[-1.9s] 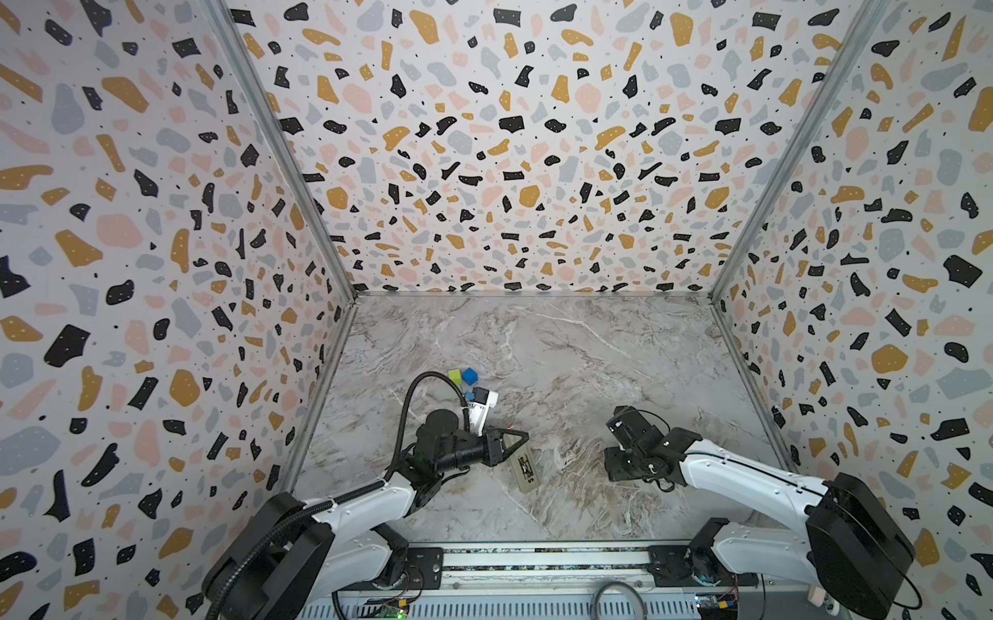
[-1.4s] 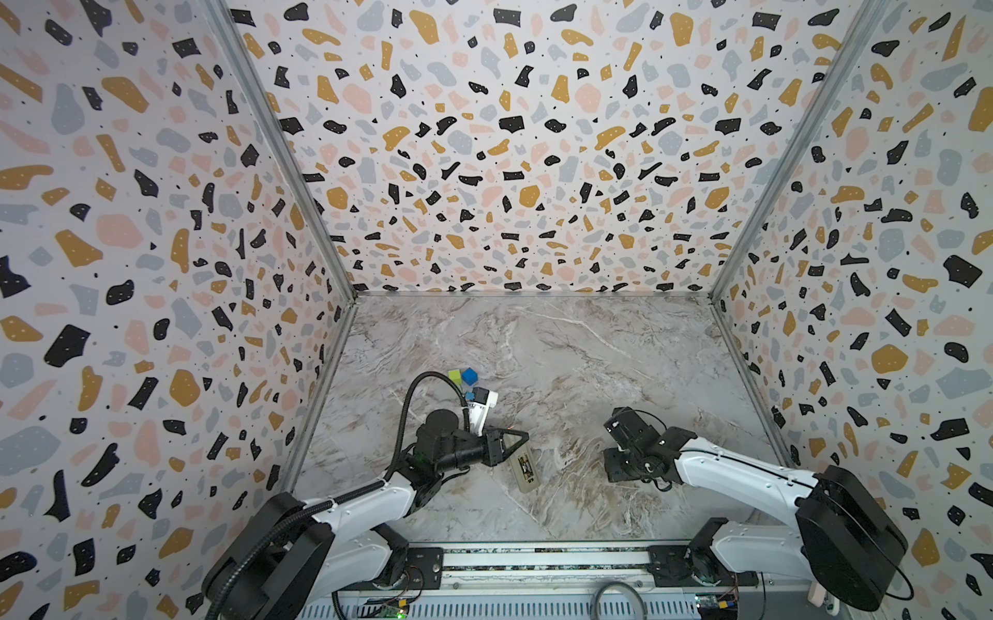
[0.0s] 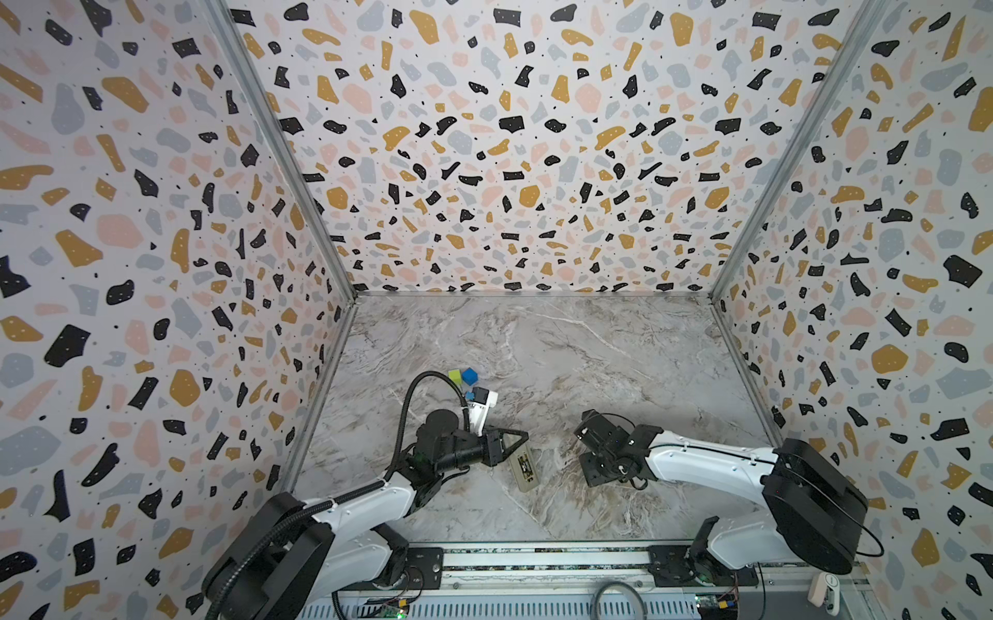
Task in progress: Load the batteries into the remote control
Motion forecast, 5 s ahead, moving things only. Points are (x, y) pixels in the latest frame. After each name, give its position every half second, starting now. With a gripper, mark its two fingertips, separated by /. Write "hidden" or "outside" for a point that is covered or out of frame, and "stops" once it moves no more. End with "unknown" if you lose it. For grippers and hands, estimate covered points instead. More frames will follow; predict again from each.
robot's right gripper: (585, 472)/(607, 465) (595, 483)/(621, 475) (592, 482)/(616, 476) (569, 467)/(593, 461) (561, 453)/(583, 444) (565, 462)/(589, 450) (565, 469)/(587, 457) (562, 485)/(584, 472) (564, 470)/(584, 458) stops

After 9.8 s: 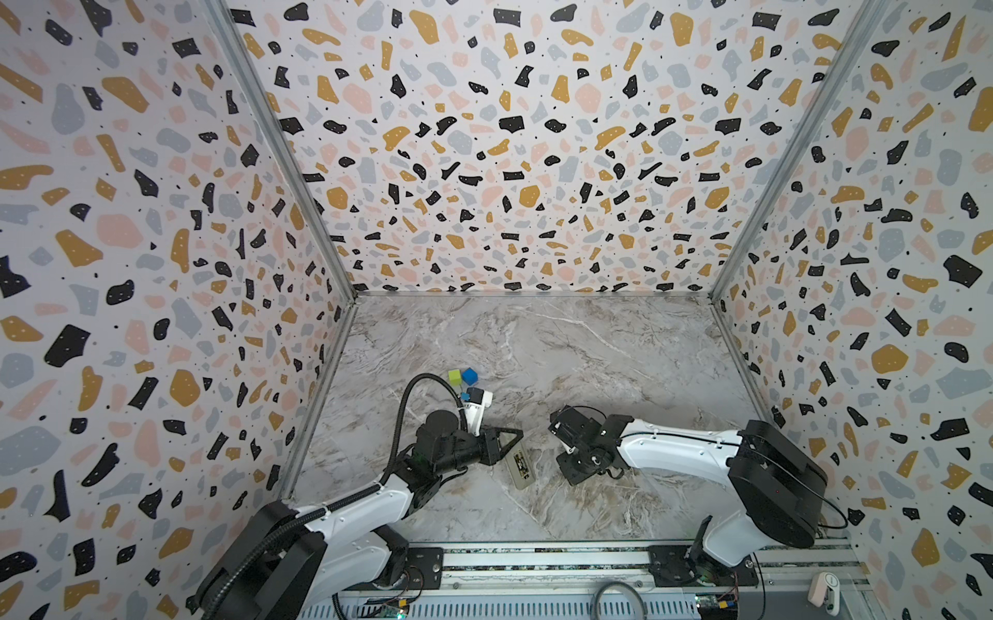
white remote control: (520, 462) (520, 462) (520, 462) (519, 462) (519, 463) (520, 461) (520, 460) (520, 459) (520, 458) (520, 449) (521, 441)
robot's left gripper: (517, 434)/(522, 434) (517, 434)/(522, 434) (517, 434)/(522, 434) (516, 435)/(521, 435) (516, 436)/(521, 436) (516, 432)/(521, 433) (516, 431)/(521, 432) (516, 431)/(521, 431) (515, 429)/(520, 430) (514, 424)/(519, 424) (512, 412)/(517, 412)
robot's right gripper: (566, 472)/(577, 466) (567, 474)/(577, 468) (571, 471)/(577, 468) (567, 474)/(568, 473) (556, 479)/(557, 478) (555, 476)/(565, 469) (560, 472)/(572, 463) (562, 478)/(577, 467) (565, 479)/(576, 471) (565, 482)/(572, 475) (556, 462)/(563, 455)

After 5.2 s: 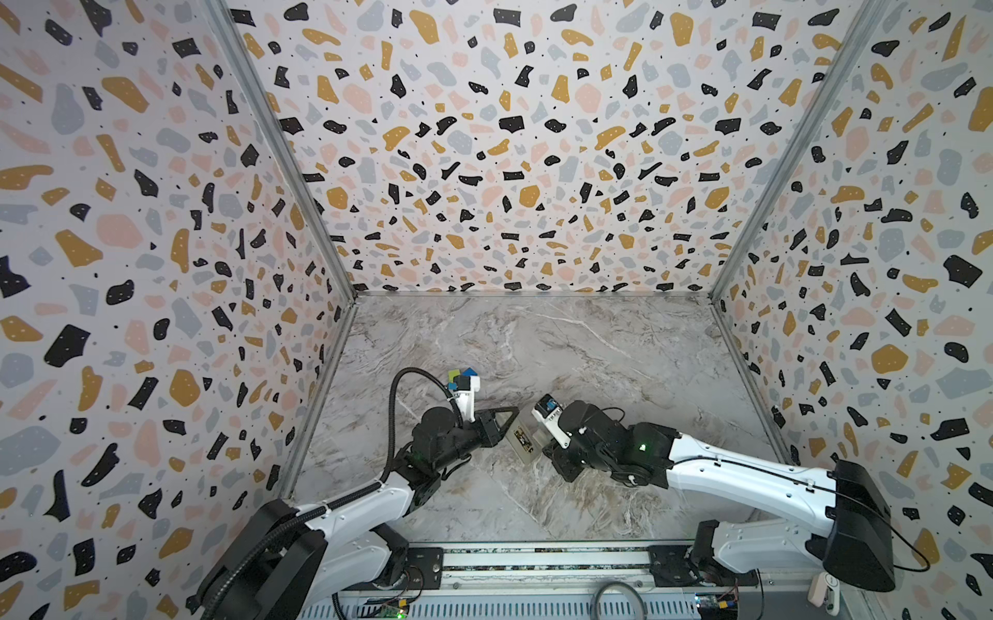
robot's right gripper: (544, 450)/(552, 443) (528, 445)/(535, 437) (525, 447)/(533, 439) stops

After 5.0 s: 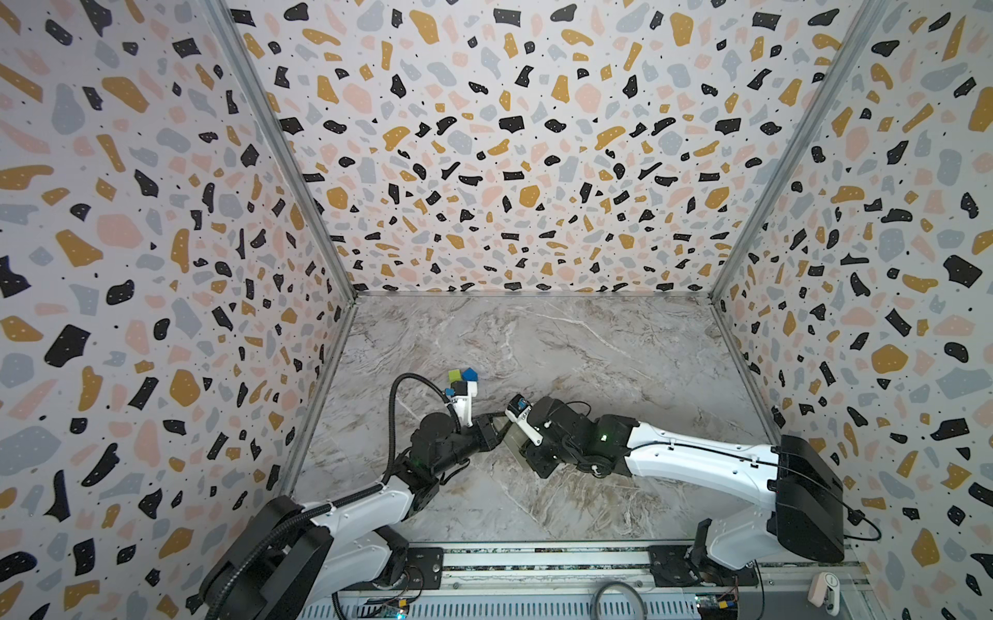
white remote control: (517, 440) (517, 440) (520, 442) (520, 442) (520, 442) (519, 442) (522, 439) (518, 435) (518, 434) (532, 423) (546, 396)
robot's left gripper: (511, 417)/(515, 416) (513, 417)/(517, 416) (514, 417)/(518, 417) (514, 418)/(518, 418) (512, 418)/(517, 418) (514, 419)/(519, 418) (514, 416)/(518, 415) (512, 413)/(516, 411) (512, 411)/(515, 409) (513, 409)/(522, 406) (521, 396)/(540, 408)
robot's right gripper: (521, 451)/(530, 441) (519, 451)/(530, 439) (526, 448)/(537, 437) (531, 453)/(541, 443) (529, 452)/(539, 442) (528, 451)/(540, 438) (520, 450)/(542, 427) (514, 449)/(533, 429) (514, 448)/(530, 431) (524, 443)/(537, 429) (545, 415)/(556, 400)

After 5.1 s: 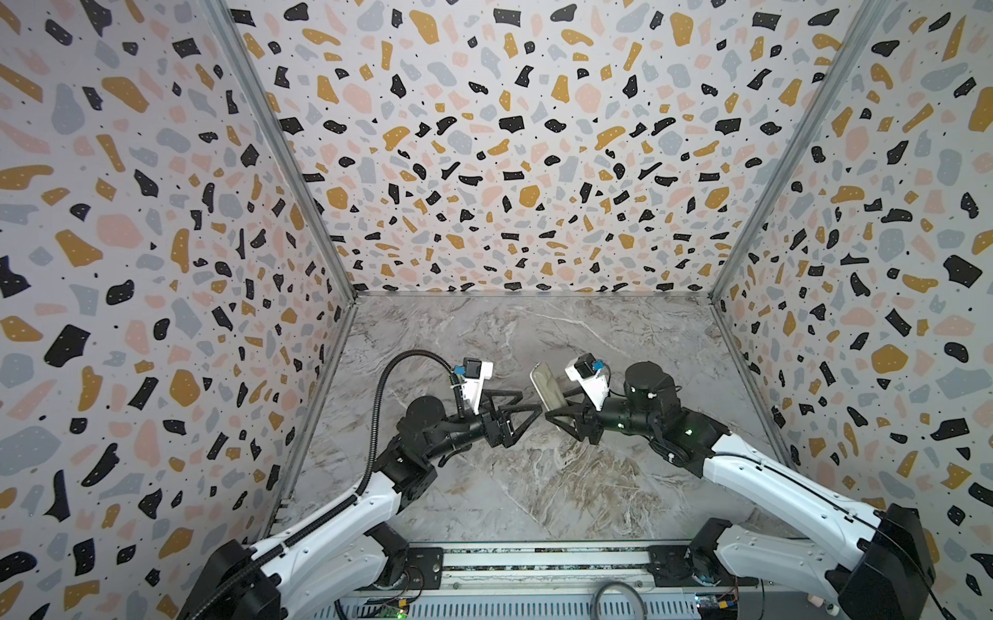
white remote control: (548, 392) (541, 401) (541, 402) (542, 401) (541, 390) (527, 384) stops
robot's left gripper: (522, 394)/(540, 409) (539, 383)/(550, 406) (550, 395)/(555, 414) (552, 396)/(557, 412) (539, 373)/(553, 380) (520, 368)/(539, 368) (521, 372)/(539, 371) (518, 381)/(536, 379) (518, 381)/(535, 380) (517, 381)/(534, 379) (506, 383)/(540, 377)
robot's right gripper: (546, 416)/(555, 400) (544, 433)/(544, 412) (544, 436)/(541, 415) (545, 438)/(541, 418) (556, 420)/(569, 387) (574, 413)/(605, 390) (579, 419)/(610, 396) (577, 415)/(608, 392) (577, 413)/(609, 391) stops

